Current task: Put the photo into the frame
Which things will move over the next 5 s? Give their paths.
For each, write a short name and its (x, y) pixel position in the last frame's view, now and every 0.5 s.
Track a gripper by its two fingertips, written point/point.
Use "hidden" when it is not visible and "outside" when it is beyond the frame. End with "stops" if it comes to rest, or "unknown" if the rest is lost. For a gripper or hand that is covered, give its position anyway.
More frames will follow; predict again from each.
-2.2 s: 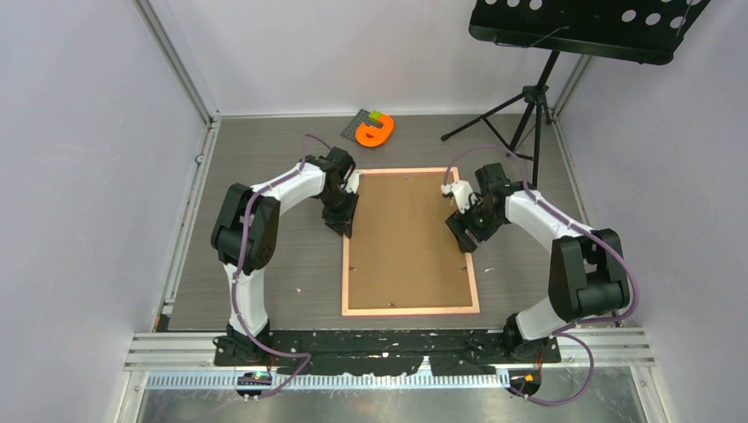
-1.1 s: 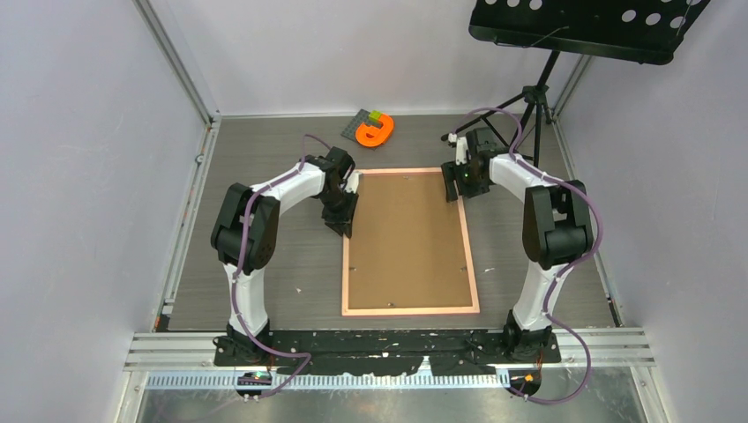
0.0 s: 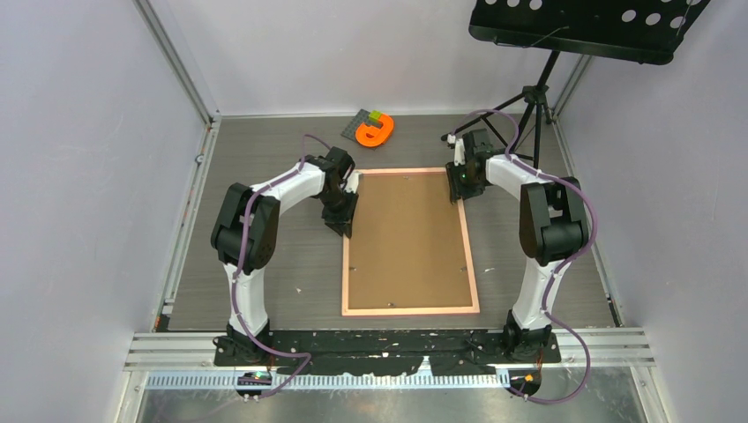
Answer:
robot's left gripper: (346, 235)/(350, 236) (346, 235)/(350, 236) (346, 235)/(350, 236) (347, 235)/(351, 236) (347, 235)/(351, 236) (346, 235)/(350, 235) (346, 235)/(350, 235) (339, 233)/(355, 235) (319, 221)/(347, 224) (296, 206)/(326, 209) (295, 198)/(324, 202)
robot's right gripper: (454, 200)/(464, 197) (457, 198)/(464, 196) (454, 199)/(465, 195) (455, 202)/(465, 196) (456, 201)/(470, 194) (459, 214)/(474, 208) (460, 234)/(473, 229) (461, 233)/(467, 231) (456, 215)/(461, 212) (434, 201)/(437, 197) (422, 202)/(423, 196)

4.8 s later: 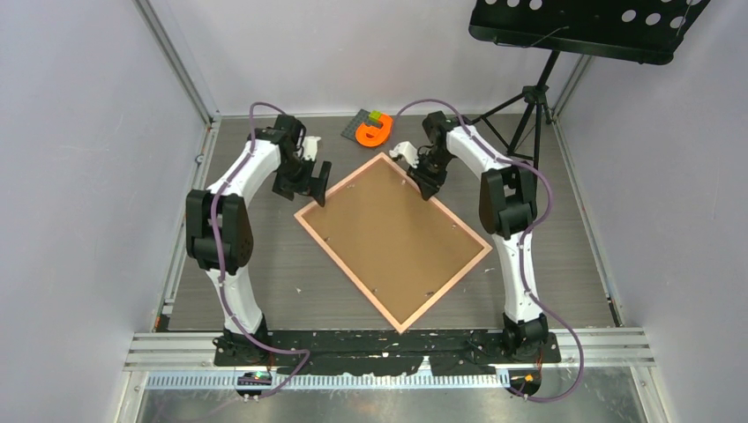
pink picture frame: (392, 235) (393, 255) (389, 258) (388, 259) (388, 259) (388, 259) (388, 259) (388, 259) (386, 253) (387, 248) (389, 245)
robot's left gripper: (295, 199)/(324, 204) (300, 208)/(328, 213) (310, 227)/(331, 233) (310, 224)/(327, 229) (315, 224)/(330, 229) (319, 226)/(329, 229) (319, 225)/(323, 226) (316, 223)/(326, 226) (311, 227)/(319, 229) (313, 237)/(315, 237) (314, 237)/(315, 237)
robot's right gripper: (425, 198)/(427, 193) (411, 211)/(411, 205) (406, 212)/(405, 206) (404, 212)/(403, 206) (403, 212)/(403, 206) (403, 212)/(403, 206) (403, 212)/(403, 207) (403, 212)/(403, 206) (400, 208)/(400, 203) (384, 197)/(385, 186) (396, 185)/(409, 165)

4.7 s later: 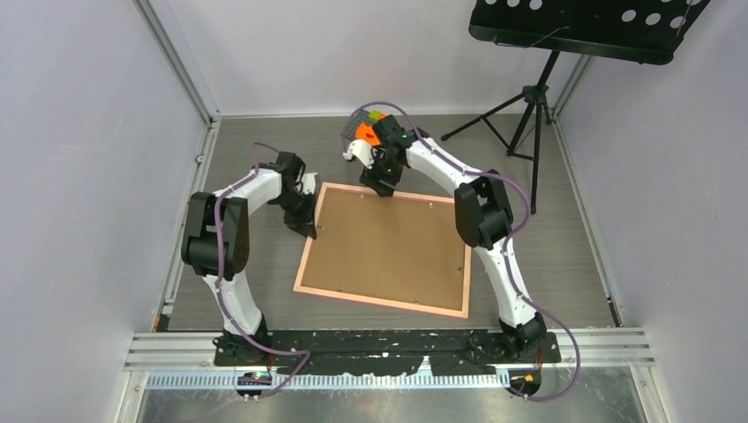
robot's right gripper: (382, 194)/(388, 175) (425, 185)/(444, 168) (465, 229)/(488, 219) (462, 235)/(484, 229) (464, 238)/(475, 236) (462, 227)/(468, 226) (453, 215)/(472, 209) (466, 247)/(485, 238) (461, 257)/(478, 246) stops

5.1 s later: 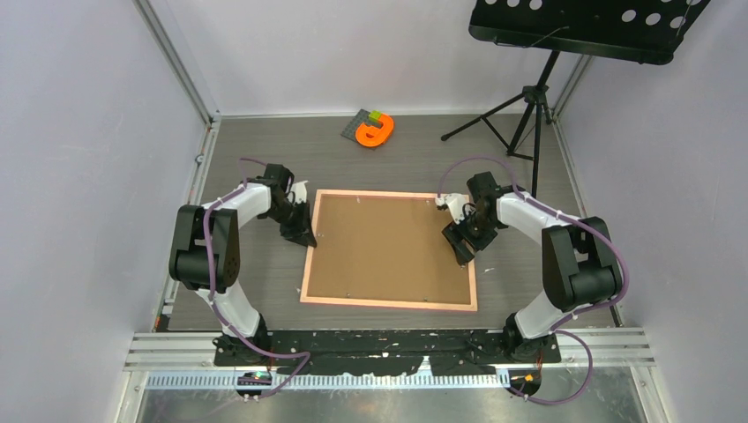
robot's left gripper: (313, 244)/(314, 244) (313, 244)/(314, 244) (313, 244)/(314, 244) (312, 244)/(314, 244) (310, 244)/(314, 243) (297, 241)/(321, 237) (282, 220)/(311, 225) (271, 212)/(302, 221) stops
robot's right gripper: (461, 263)/(475, 249) (462, 263)/(475, 248) (465, 263)/(476, 246) (465, 259)/(478, 244) (461, 241)/(477, 226) (440, 271)/(449, 247) (426, 283)/(429, 254) (418, 313)/(414, 283) (419, 315)/(416, 291) (419, 316)/(416, 298) (416, 313)/(414, 299)

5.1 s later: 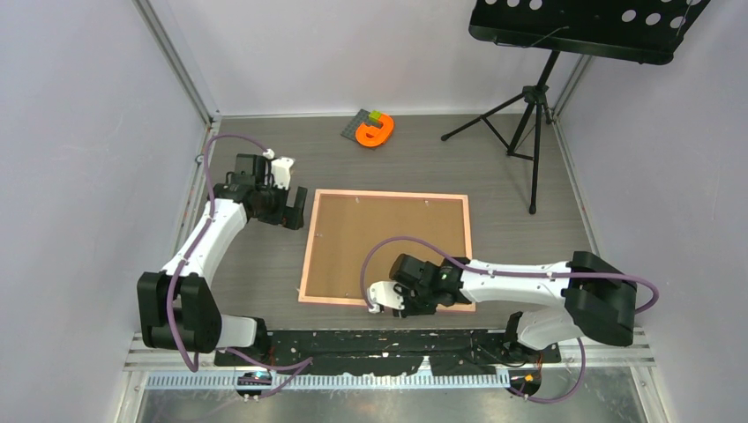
pink picture frame: (389, 247) (390, 245) (385, 230) (381, 220) (380, 216) (381, 214) (379, 211) (373, 207) (368, 204) stops
robot's left gripper: (272, 216)/(302, 224) (273, 215)/(303, 226) (290, 218)/(312, 246) (328, 235)/(338, 272) (335, 229)/(342, 264) (338, 229)/(341, 246) (338, 231)/(340, 242) (342, 219)/(344, 229) (342, 217)/(344, 226) (340, 220)/(341, 228) (337, 223)/(338, 231)
robot's right gripper: (415, 309)/(413, 300) (417, 306)/(416, 300) (407, 286)/(407, 280) (398, 266)/(399, 260) (399, 257)/(400, 252) (400, 255)/(401, 250) (400, 251)/(407, 228) (420, 242)/(430, 208) (428, 235)/(438, 200) (425, 229)/(433, 193) (419, 232)/(425, 199)

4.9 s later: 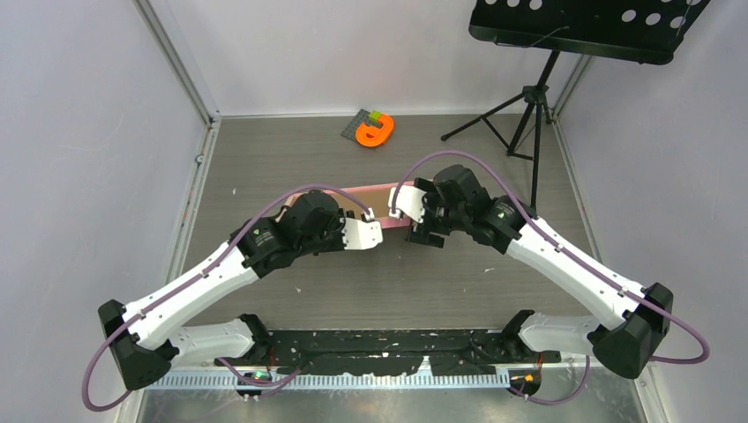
pink picture frame: (365, 208) (367, 207) (374, 205) (374, 200) (379, 190) (385, 187) (391, 194) (388, 207) (382, 216) stops
robot's left gripper: (337, 223)/(338, 231) (336, 223)/(338, 231) (328, 197)/(340, 236) (277, 154)/(309, 189) (256, 150)/(295, 177) (264, 162)/(300, 188) (270, 170)/(305, 195) (276, 176)/(309, 200) (280, 181)/(312, 205) stops
robot's right gripper: (419, 232)/(425, 198) (413, 223)/(415, 208) (415, 222)/(415, 212) (407, 206)/(410, 196) (400, 181)/(406, 174) (407, 175)/(413, 171) (426, 180)/(432, 179) (429, 201)/(434, 202) (428, 218)/(432, 219) (424, 222)/(429, 224) (423, 223)/(432, 227)

